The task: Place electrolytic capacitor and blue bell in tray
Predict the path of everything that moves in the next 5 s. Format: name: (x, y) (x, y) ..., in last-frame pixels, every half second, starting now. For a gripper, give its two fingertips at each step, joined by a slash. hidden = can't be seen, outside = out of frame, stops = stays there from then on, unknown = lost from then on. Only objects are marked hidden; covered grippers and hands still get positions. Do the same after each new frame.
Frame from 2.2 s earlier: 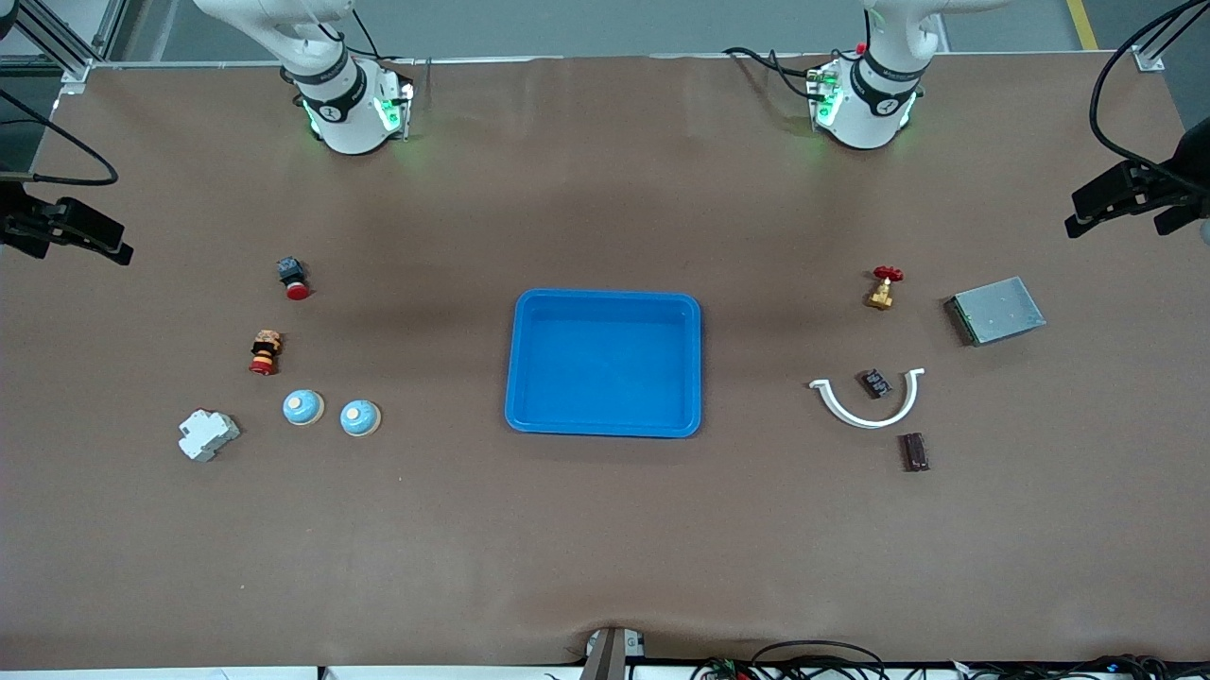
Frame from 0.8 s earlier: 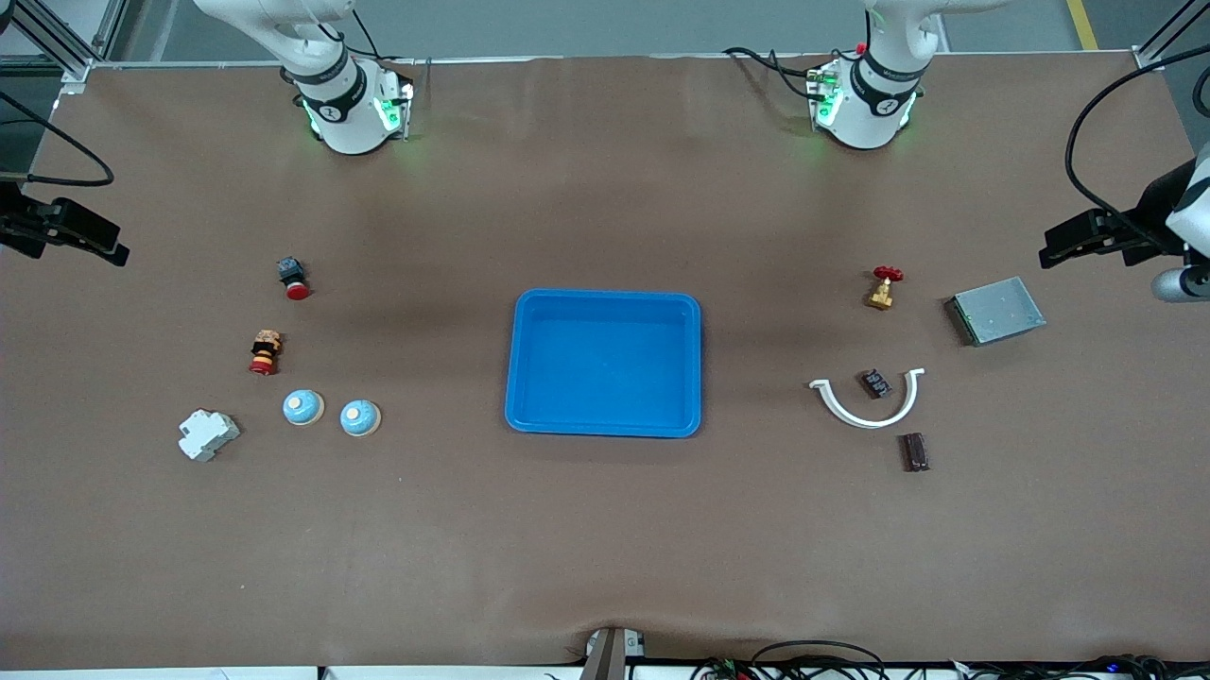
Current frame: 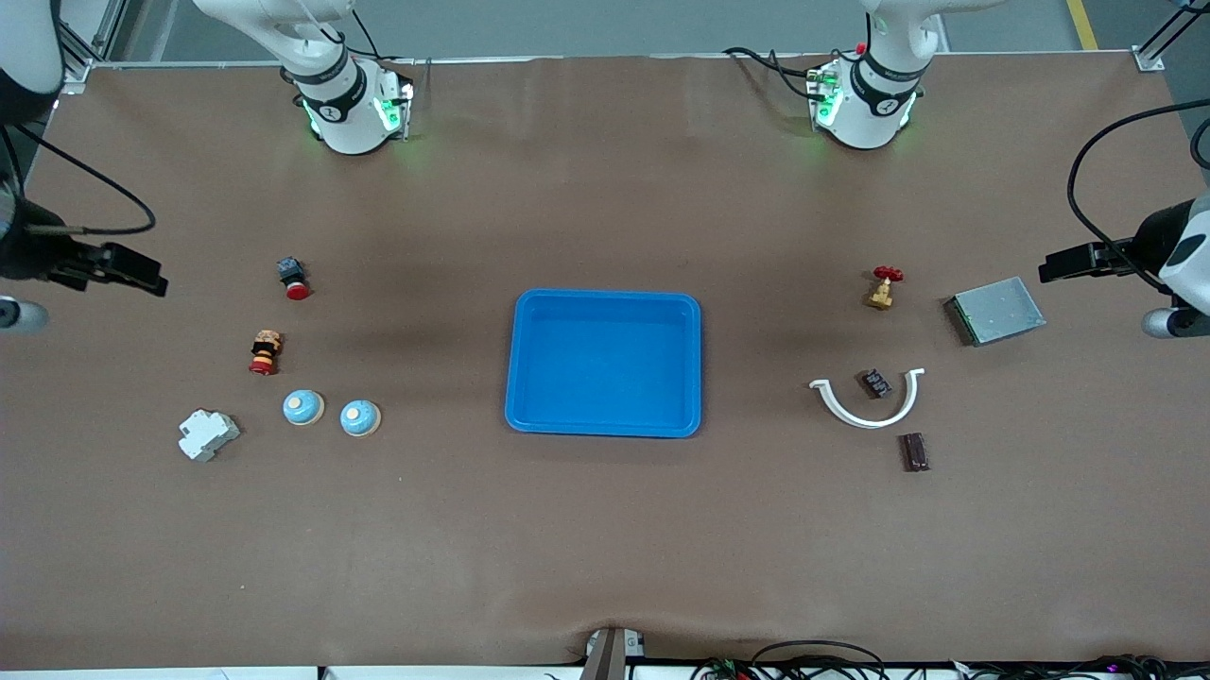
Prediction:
black electrolytic capacitor: (875, 382) (875, 382) (875, 382) (875, 382) (875, 382) (877, 382) (879, 384) (877, 385) (863, 384) (813, 375) (763, 356)
robot's left gripper: (1042, 276)/(1112, 270) (988, 300)/(1050, 294) (924, 350)/(975, 334) (896, 377)/(939, 354) (872, 392)/(911, 367) (868, 388)/(895, 372) (873, 385)/(887, 376) (871, 388)/(885, 379) (858, 387)/(872, 379) (802, 374)/(816, 361) (757, 354)/(770, 340)
robot's right gripper: (91, 285)/(164, 290) (158, 332)/(222, 335) (244, 370)/(302, 372) (305, 412)/(360, 409) (320, 437)/(369, 413) (321, 431)/(365, 403) (337, 429)/(379, 400) (342, 431)/(384, 403) (341, 429)/(383, 401) (349, 425)/(378, 405) (350, 416)/(380, 397)

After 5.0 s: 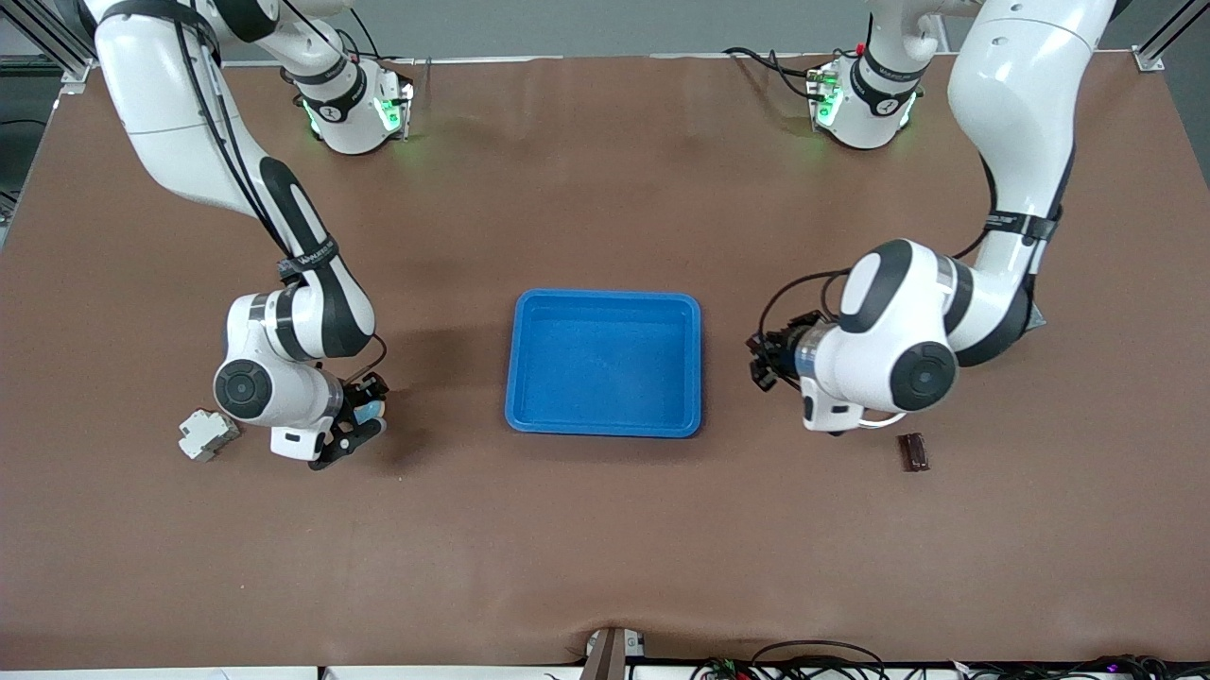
blue bell: (369, 410) (422, 378) (478, 361) (530, 346) (547, 346) (551, 348) (552, 349) hidden (558, 346) stops
black electrolytic capacitor: (760, 355) (722, 340) (694, 338) (665, 338) stops
robot's left gripper: (753, 351)/(766, 337) (717, 329)/(732, 316) (680, 337)/(694, 324) (659, 336)/(672, 324) (656, 336)/(668, 324) (653, 348)/(680, 321) (712, 386)/(748, 346) (864, 419)/(905, 382) (903, 438)/(951, 423) (903, 453)/(939, 446) (902, 454)/(936, 450)
robot's right gripper: (350, 415)/(380, 396) (401, 378)/(437, 367) (473, 342)/(510, 341) (509, 337)/(545, 338) (530, 339)/(565, 340) (535, 342)/(569, 343) (539, 342)/(572, 343) (540, 342)/(574, 342) (536, 340)/(583, 340) (530, 336)/(579, 336) (458, 328)/(512, 319)

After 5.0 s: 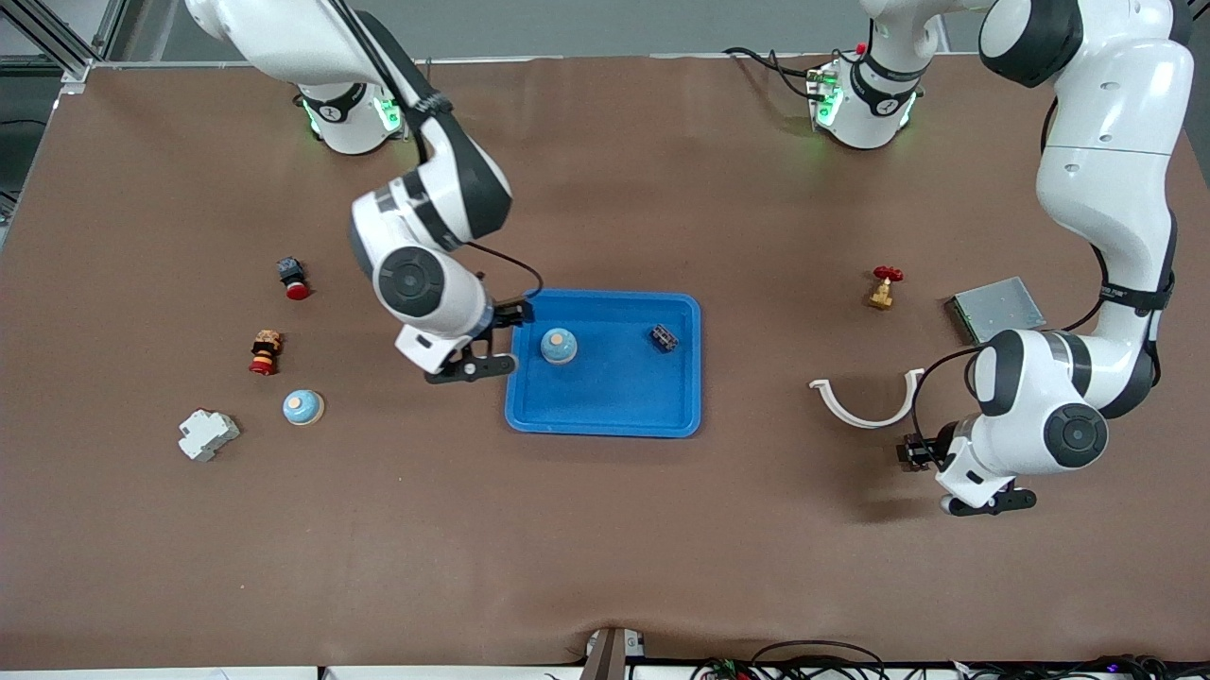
dark brown electrolytic capacitor: (915, 451) (915, 454) (906, 462) (848, 459) (761, 445) (711, 436) (679, 415) (660, 397) (662, 392) stops
robot's left gripper: (903, 454)/(937, 450) (905, 453)/(921, 451) (906, 465)/(921, 461) (837, 468)/(850, 460) (749, 448)/(761, 438) (700, 443)/(710, 430) (666, 420)/(675, 407) (653, 392)/(662, 379) (656, 395)/(669, 376) (666, 415)/(696, 372) (751, 393)/(791, 347)
robot's right gripper: (466, 328)/(519, 320) (381, 311)/(439, 296) (286, 319)/(341, 296) (260, 357)/(311, 331) (257, 394)/(303, 363) (264, 416)/(305, 382) (276, 414)/(315, 381) (282, 413)/(320, 381) (280, 420)/(319, 387) (283, 421)/(321, 389) (287, 420)/(314, 398)

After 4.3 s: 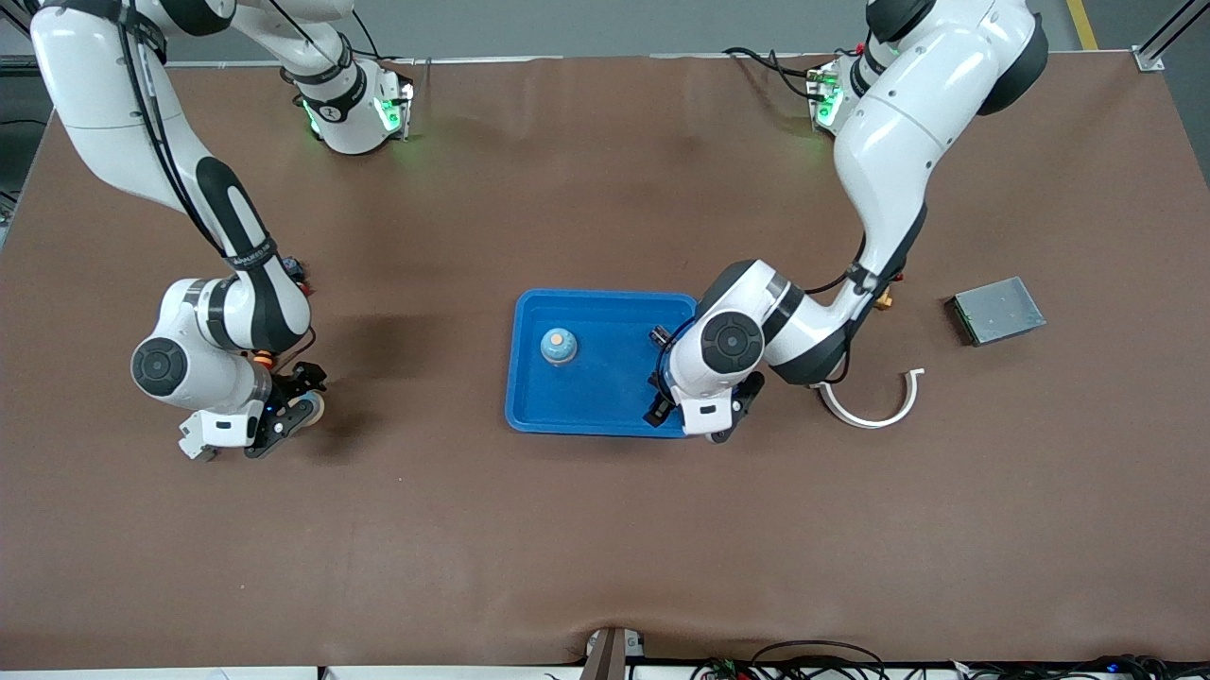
blue bell: (304, 406) (304, 408) (304, 409) (314, 404) (349, 392) (410, 386) (479, 381) (534, 381) (550, 385) stops
robot's left gripper: (653, 409)/(679, 372) (715, 409)/(750, 363) (799, 383)/(846, 339) (818, 378)/(866, 334) (890, 386)/(944, 347) (1002, 353)/(1054, 315) (1044, 287)/(1115, 269) (1023, 252)/(1100, 243) (1027, 230)/(1107, 226) (1023, 222)/(1103, 218) (1020, 221)/(1100, 218)
robot's right gripper: (281, 420)/(320, 388) (285, 421)/(319, 393) (287, 420)/(314, 398) (297, 408)/(325, 388) (329, 394)/(362, 381) (391, 377)/(426, 373) (471, 361)/(506, 363) (519, 369)/(554, 374) (536, 375)/(570, 380) stops

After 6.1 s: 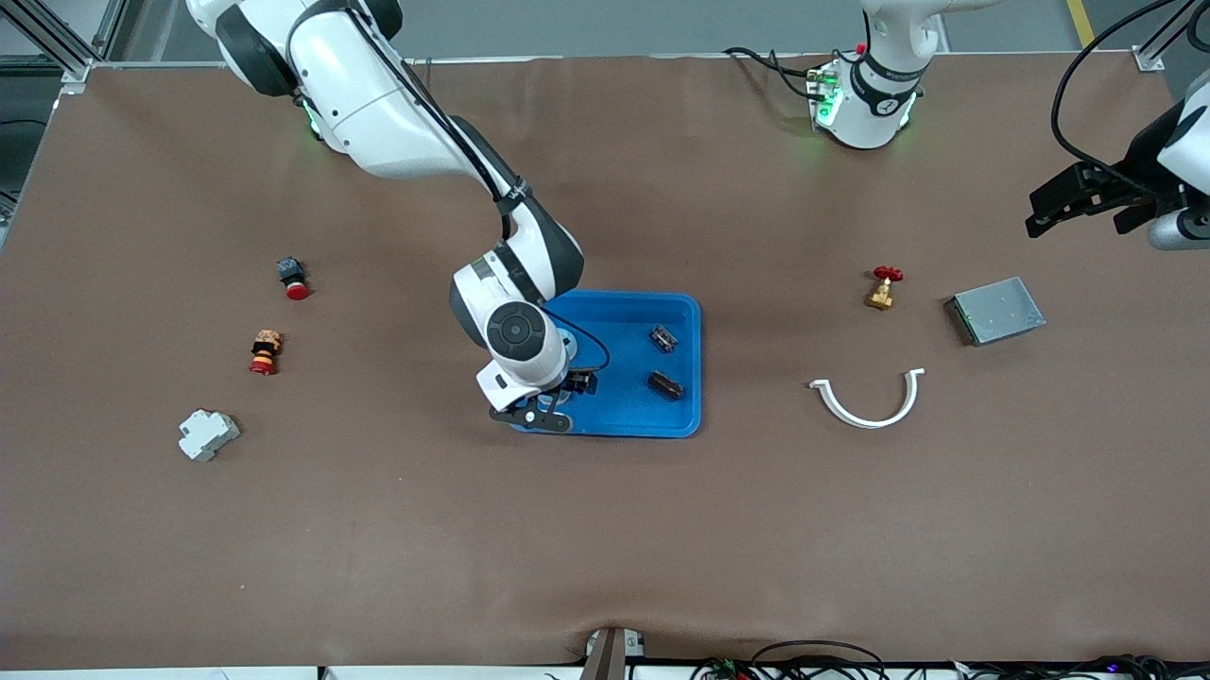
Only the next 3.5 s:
robot's right gripper: (532, 379)/(580, 387) (503, 336)/(558, 343) (416, 288)/(479, 289) (300, 218)/(369, 215) (154, 213)/(224, 210) (45, 202)/(122, 207) (41, 205)/(118, 212) (49, 225)/(125, 231)

